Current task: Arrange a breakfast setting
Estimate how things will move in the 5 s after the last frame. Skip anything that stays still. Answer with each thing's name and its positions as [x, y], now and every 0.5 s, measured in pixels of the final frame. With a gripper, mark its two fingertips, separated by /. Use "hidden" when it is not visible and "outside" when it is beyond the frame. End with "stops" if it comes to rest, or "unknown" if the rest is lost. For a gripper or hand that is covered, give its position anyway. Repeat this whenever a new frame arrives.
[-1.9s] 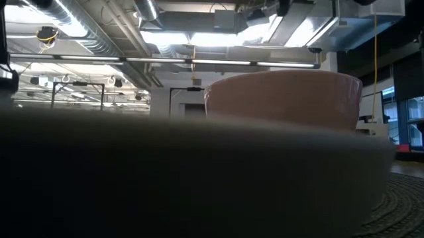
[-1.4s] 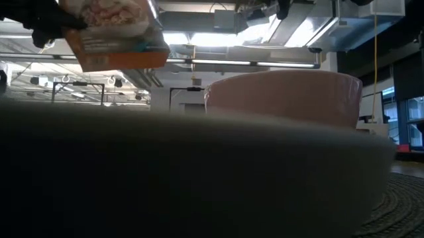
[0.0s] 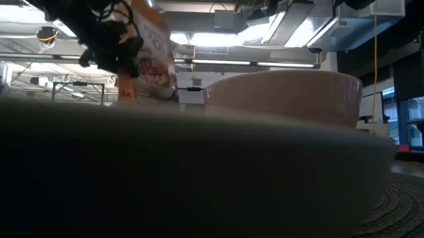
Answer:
orange and white cereal box: [147, 61] [149, 71] [152, 81] [148, 85] [146, 87] [150, 87] stops
left gripper: [138, 75]/[122, 74] [135, 86]/[119, 86] [132, 98]/[117, 98] [127, 110]/[108, 110] [123, 119]/[101, 118] [121, 122]/[99, 120] stops
right gripper: outside outside outside outside outside outside outside [255, 38]/[260, 42] [251, 58]/[257, 62] [244, 91]/[252, 97] [244, 93]/[252, 98]

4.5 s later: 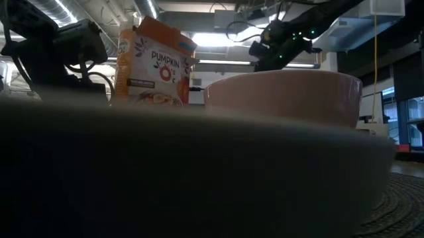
golden bread slice: hidden hidden hidden hidden hidden [207, 2] hidden hidden hidden [248, 63] [233, 80]

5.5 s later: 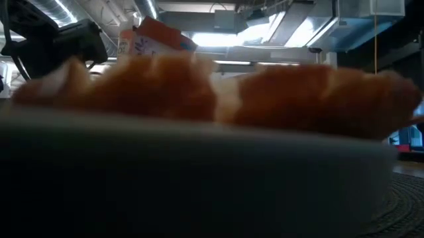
right gripper: outside outside outside outside [322, 93]/[337, 97] [315, 112]/[329, 115] [313, 122]/[325, 124] [314, 125]/[322, 127] [318, 94]/[329, 97] outside outside

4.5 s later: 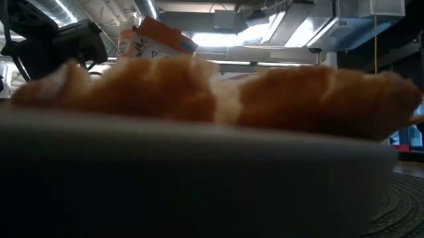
rounded brown food piece: hidden hidden [104, 7] [89, 48] [79, 56] [69, 64] [66, 70] [75, 72] [82, 73] stops
left gripper: [121, 123]/[98, 122] [121, 123]/[98, 122] [121, 123]/[98, 122] [121, 123]/[98, 122] [121, 123]/[98, 122] [121, 123]/[98, 122] [121, 123]/[98, 122] [121, 123]/[98, 122] [121, 110]/[97, 110] [125, 44]/[89, 50] outside
right gripper: outside outside [126, 1]/[140, 5] [109, 52]/[125, 61] [114, 62]/[138, 70] [120, 73]/[151, 79] [123, 79]/[159, 85] outside outside outside outside

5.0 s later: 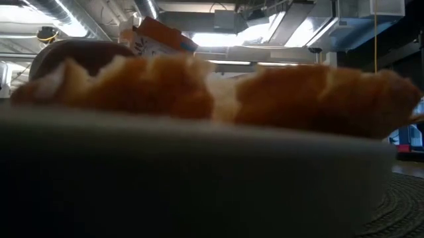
orange and white cereal box: [153, 87] [153, 87] [153, 87] [153, 87] [153, 87] [153, 87] [153, 87] [151, 84] [128, 70] [85, 52] [36, 36]
left gripper: outside outside outside [182, 12]/[168, 21] [176, 20]/[161, 27] [170, 28]/[154, 32] [164, 36]/[149, 39] [162, 37]/[153, 39] [146, 19]/[138, 21] outside outside

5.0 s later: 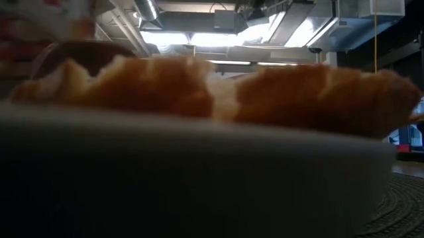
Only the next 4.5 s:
orange and white cereal box: [36, 36] [15, 38] [8, 40] [5, 41] [3, 42] [3, 42] [9, 42] stops

